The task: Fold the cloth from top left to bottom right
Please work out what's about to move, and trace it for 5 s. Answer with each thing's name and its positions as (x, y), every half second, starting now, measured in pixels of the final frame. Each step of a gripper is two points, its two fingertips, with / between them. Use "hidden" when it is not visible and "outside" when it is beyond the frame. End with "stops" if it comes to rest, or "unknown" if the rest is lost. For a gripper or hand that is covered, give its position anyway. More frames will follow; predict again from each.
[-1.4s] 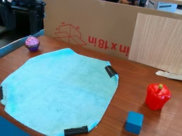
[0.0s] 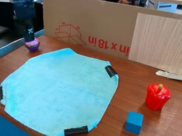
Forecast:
light blue cloth: (61, 91) (61, 91) (61, 91) (61, 91) (61, 91) (60, 90) (60, 89) (59, 89) (60, 96) (61, 101) (63, 104)
black robot gripper: (30, 41)/(25, 35) (37, 43)/(30, 37) (42, 48)/(34, 42) (46, 50)/(40, 44) (53, 54)/(47, 48) (54, 55)/(49, 50) (52, 53)/(49, 50) (51, 55)/(49, 54) (54, 72)/(52, 70) (62, 100)/(57, 95) (73, 114)/(66, 106)

